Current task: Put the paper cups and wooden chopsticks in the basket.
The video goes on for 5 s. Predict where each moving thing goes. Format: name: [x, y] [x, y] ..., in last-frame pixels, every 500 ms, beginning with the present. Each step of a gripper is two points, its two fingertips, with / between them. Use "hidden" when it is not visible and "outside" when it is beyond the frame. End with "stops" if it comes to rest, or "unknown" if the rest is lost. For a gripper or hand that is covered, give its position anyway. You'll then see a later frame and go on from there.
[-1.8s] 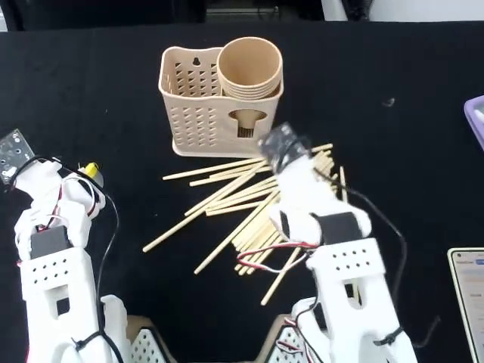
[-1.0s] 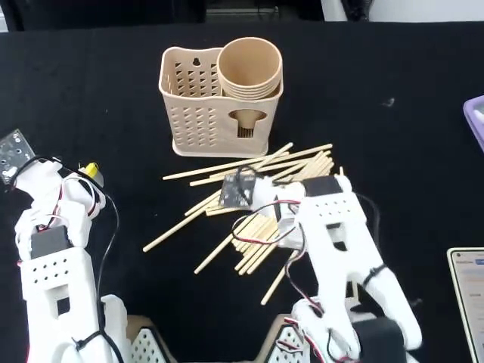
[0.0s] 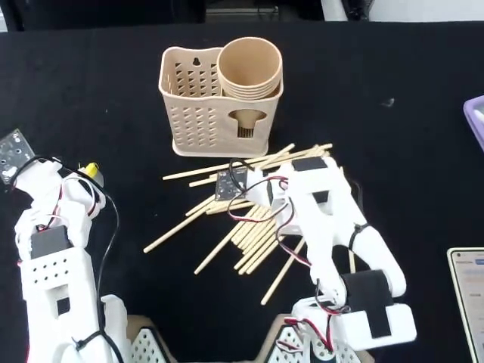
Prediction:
wooden chopstick: [284, 216] [284, 216] [284, 216] [293, 240] [292, 237] [290, 237] [288, 249] [292, 238] [267, 185] [227, 121] [185, 57]
wooden chopstick: [288, 224] [288, 224] [288, 224] [290, 245] [289, 245] [289, 245] [288, 255] [292, 243] [266, 188] [227, 123] [188, 58]
wooden chopstick: [349, 231] [349, 231] [349, 231] [371, 237] [374, 240] stops
wooden chopstick: [299, 248] [299, 248] [299, 248] [309, 259] stops
wooden chopstick: [293, 226] [293, 226] [293, 226] [308, 250] stops
wooden chopstick: [286, 206] [287, 207] [287, 208] [298, 253] [298, 252] stops
wooden chopstick: [284, 200] [285, 203] [285, 200] [286, 212] [287, 213] [286, 210] [288, 218] [297, 229] [296, 238] stops
wooden chopstick: [281, 198] [283, 200] [281, 196] [287, 205] [289, 206] [287, 204] [291, 207] stops
wooden chopstick: [278, 196] [280, 198] [278, 194] [283, 202] [285, 203] [284, 202] [287, 204] stops
wooden chopstick: [275, 194] [277, 196] [274, 193] [280, 200] [282, 201] stops
right gripper: [283, 204]/[286, 192] [290, 209]/[298, 191] [292, 221]/[295, 203] [301, 244]/[296, 212] [295, 242]/[295, 215] [284, 244]/[284, 222] [282, 237]/[283, 225] [280, 238]/[282, 229] [258, 185]/[264, 178] [214, 109]/[224, 102] [166, 31]/[180, 23]

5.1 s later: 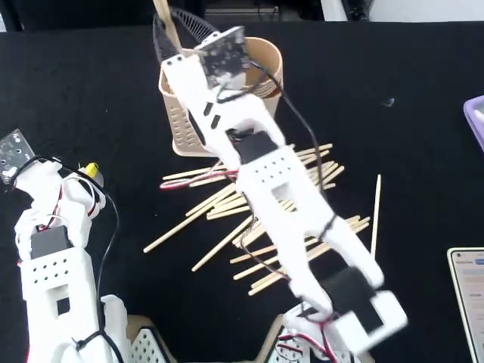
wooden chopstick: [177, 44] [180, 62] [181, 73] stops
wooden chopstick: [180, 45] [192, 62] [200, 73] stops
wooden chopstick: [374, 240] [374, 240] [374, 240] [374, 240] [374, 240] [366, 238] [353, 235] [340, 233] [315, 244] [309, 274] [314, 290]
wooden chopstick: [310, 253] [310, 253] [310, 253] [310, 253] [310, 253] [310, 253] [310, 253] [310, 253] [310, 253] [310, 253] [319, 260]
right gripper: [157, 15]/[171, 8] [202, 59]/[225, 50] [260, 110]/[286, 103] [336, 173]/[358, 172] [370, 198]/[384, 200] [355, 201]/[364, 201] [326, 206]/[333, 204] [297, 211]/[303, 206] [278, 229]/[281, 222] [277, 256]/[279, 239] [287, 255]/[289, 234]

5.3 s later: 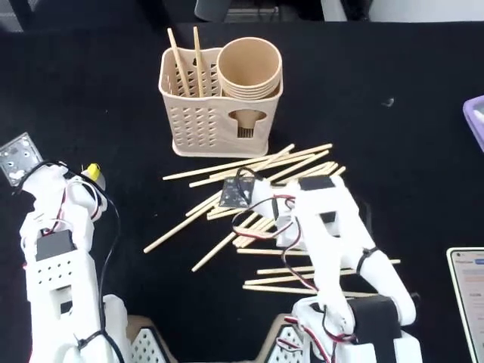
wooden chopstick: [315, 291] [315, 291] [315, 291] [317, 287] [319, 280] stops
wooden chopstick: [316, 275] [316, 275] [316, 275] [314, 272] [311, 267] [286, 259] [275, 270] [269, 285] [268, 288] [268, 288] [265, 284]
wooden chopstick: [307, 253] [307, 253] [307, 253] [305, 254] [302, 255] [296, 256] [294, 257] stops
right gripper: [295, 242]/[296, 225] [293, 248]/[296, 230] [273, 280]/[274, 258] [263, 287]/[264, 265] [261, 276]/[262, 257] [245, 245]/[248, 234] [250, 251]/[253, 236] [262, 269]/[264, 245] [265, 271]/[266, 247] [266, 289]/[269, 262] [254, 289]/[259, 265]

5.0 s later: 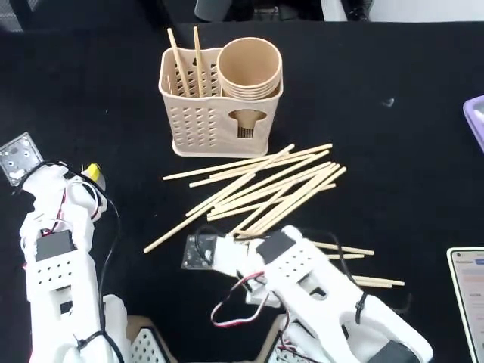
wooden chopstick: [200, 73] [200, 73] [200, 73] [200, 73] [200, 73] [200, 73] [200, 73] [197, 73] [189, 74] stops
wooden chopstick: [319, 278] [315, 270] [312, 263] [286, 231] [245, 183] [206, 135] [188, 81] [179, 51] [180, 71] [180, 82] [180, 82]
wooden chopstick: [265, 284] [276, 275] [287, 265] [283, 268] [269, 280] [256, 291] stops
wooden chopstick: [331, 275] [325, 267] [319, 260] [292, 229] [253, 183] [215, 137] [195, 83] [183, 51] [183, 70] [183, 80] [183, 80]
wooden chopstick: [293, 259] [301, 250] [309, 240] [313, 235] [314, 234] stops
left gripper: [94, 182]/[84, 186] [94, 182]/[84, 186] [94, 182]/[84, 186] [94, 182]/[84, 186] [94, 182]/[84, 186] [94, 182]/[84, 186] [94, 182]/[84, 186] [94, 182]/[84, 186] [94, 182]/[84, 186] [127, 199]/[116, 201] [187, 279]/[180, 268]
right gripper: [254, 289]/[259, 265] [263, 276]/[267, 258] [272, 264]/[274, 252] [258, 230]/[261, 222] [228, 183]/[235, 176] [200, 136]/[209, 129] [173, 65]/[185, 58] [159, 29]/[173, 22] [168, 37]/[192, 33] [283, 69]/[311, 66] [349, 174]/[367, 173]

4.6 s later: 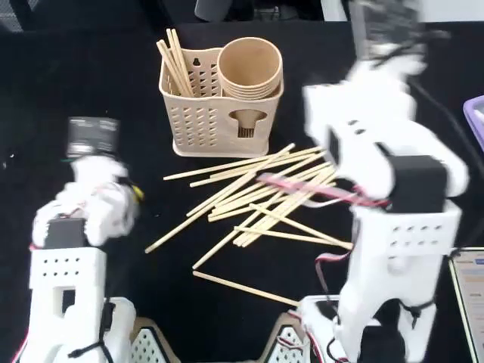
wooden chopstick: [256, 291] [256, 291] [260, 278] [265, 265] [284, 239] [346, 175] [356, 180] [365, 184] stops
wooden chopstick: [316, 233] [316, 233] [316, 233] [315, 233] [304, 232] [262, 227] [258, 226] [264, 224] [303, 220] stops
wooden chopstick: [294, 206] [294, 206] [294, 206] [294, 206] [294, 206] [292, 205] [292, 205] [294, 207] [298, 216] [279, 214] [281, 219]
wooden chopstick: [289, 205] [289, 205] [289, 205] [289, 205] [289, 205] [287, 203] [287, 203] [289, 206] [292, 214] [273, 211] [277, 214]
wooden chopstick: [284, 203] [284, 203] [284, 203] [284, 203] [284, 202] [283, 201] [283, 201] [280, 200] [270, 193] stops
wooden chopstick: [244, 224] [244, 224] [244, 224] [244, 224] [244, 224] [240, 224] [240, 224] [238, 225] [232, 230] stops
left gripper: [135, 203]/[124, 204] [200, 298]/[194, 284] [214, 286]/[209, 275] [229, 274]/[225, 266] [240, 261]/[237, 253] [241, 245]/[233, 230] [246, 243]/[236, 225] [248, 240]/[239, 223] [243, 238]/[239, 230] [240, 235]/[234, 222] [247, 245]/[234, 219]
right gripper: [312, 77]/[339, 74] [358, 198]/[374, 198] [360, 211]/[374, 212] [362, 224]/[375, 226] [363, 234]/[375, 237] stops

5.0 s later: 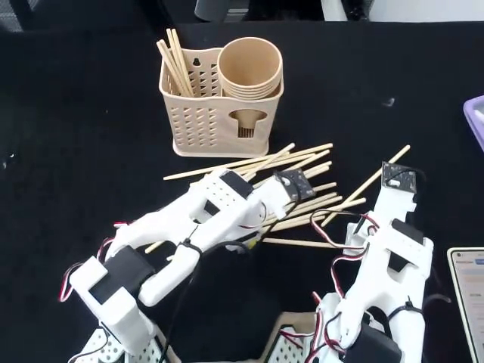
wooden chopstick: [281, 219] [279, 218] [268, 223] [248, 212] stops
wooden chopstick: [277, 214] [275, 213] [271, 212] [256, 203] [250, 206] [221, 133] [192, 61] [181, 41] [183, 58] [184, 74] [185, 77]
left gripper: [247, 245]/[234, 219] [242, 238]/[235, 223] [237, 237]/[230, 221] [215, 224]/[209, 210] [212, 228]/[207, 222] [200, 140]/[193, 137] [189, 53]/[179, 52] [187, 27]/[175, 27] [192, 42]/[176, 42] [196, 57]/[177, 57] [157, 120]/[141, 121]
right gripper: [363, 234]/[375, 237] [363, 234]/[375, 237] [363, 234]/[375, 237] [363, 234]/[375, 237] [363, 234]/[375, 237] [363, 234]/[375, 237] [363, 234]/[375, 237] [363, 234]/[375, 237] [363, 234]/[375, 237] [363, 234]/[375, 237] [350, 222]/[362, 222]

